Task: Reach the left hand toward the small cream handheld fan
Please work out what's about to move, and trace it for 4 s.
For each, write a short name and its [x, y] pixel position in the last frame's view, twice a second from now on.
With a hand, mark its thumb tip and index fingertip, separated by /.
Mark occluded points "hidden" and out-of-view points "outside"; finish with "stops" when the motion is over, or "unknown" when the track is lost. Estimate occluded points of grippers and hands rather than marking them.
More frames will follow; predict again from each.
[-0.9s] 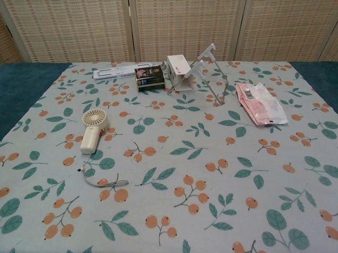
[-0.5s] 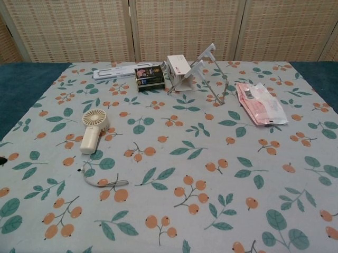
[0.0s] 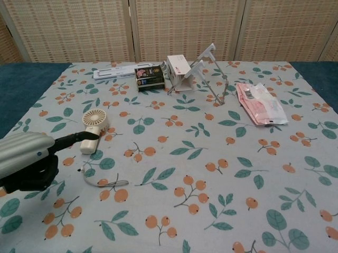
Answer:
left robot hand: [54, 157]/[99, 138] [78, 141]/[112, 126] [67, 141]/[101, 127] [62, 139]/[95, 126] [62, 140]/[95, 127] [59, 139]/[91, 126] [58, 140]/[91, 127] [59, 142]/[92, 128] [60, 137]/[93, 124]

